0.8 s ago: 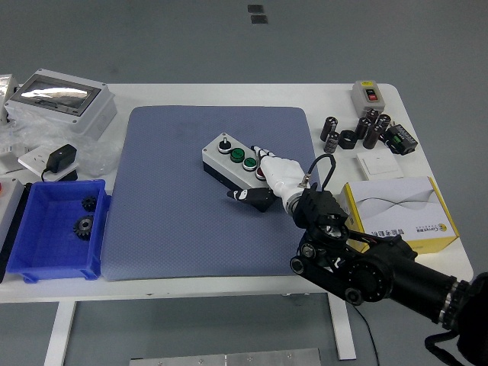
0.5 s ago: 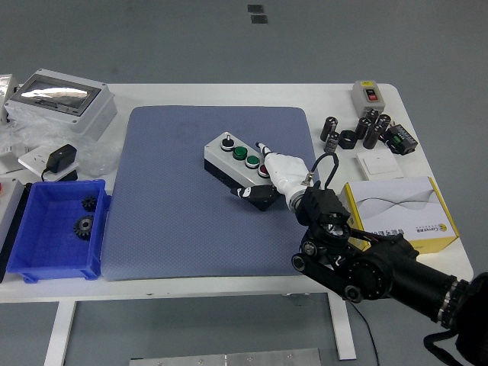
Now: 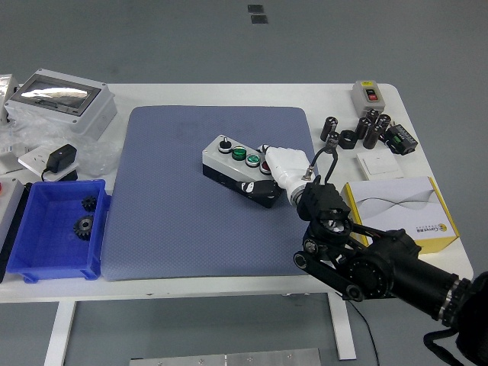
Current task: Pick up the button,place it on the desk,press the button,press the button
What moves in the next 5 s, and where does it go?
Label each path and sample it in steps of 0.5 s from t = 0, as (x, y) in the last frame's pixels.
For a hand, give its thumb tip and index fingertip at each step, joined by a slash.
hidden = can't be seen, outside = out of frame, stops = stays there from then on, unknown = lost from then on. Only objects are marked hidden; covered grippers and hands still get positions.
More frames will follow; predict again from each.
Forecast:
grey push-button control box: (243, 171) (240, 167) (209, 177) (201, 187) (207, 196) (210, 200) stops
white five-fingered robot hand: (237, 185)/(258, 149) (235, 182)/(255, 145) (210, 197)/(219, 151) (206, 209)/(206, 161) (211, 217)/(211, 171) (213, 220)/(214, 175) (216, 219)/(216, 175) (222, 217)/(214, 172) (228, 215)/(219, 167) (239, 222)/(228, 172) (239, 211)/(233, 158)

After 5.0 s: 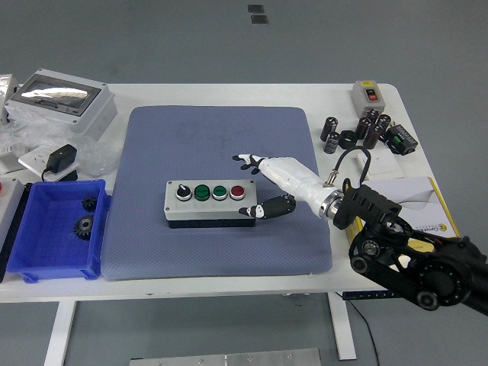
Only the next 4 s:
white five-fingered robot hand: (239, 211)/(233, 158) (265, 215)/(257, 156) (261, 204)/(241, 183) (258, 203)/(238, 187) (270, 174)/(253, 155) (296, 150)/(281, 126) (368, 146)/(358, 110) (418, 131)/(398, 91) (421, 130)/(400, 91)

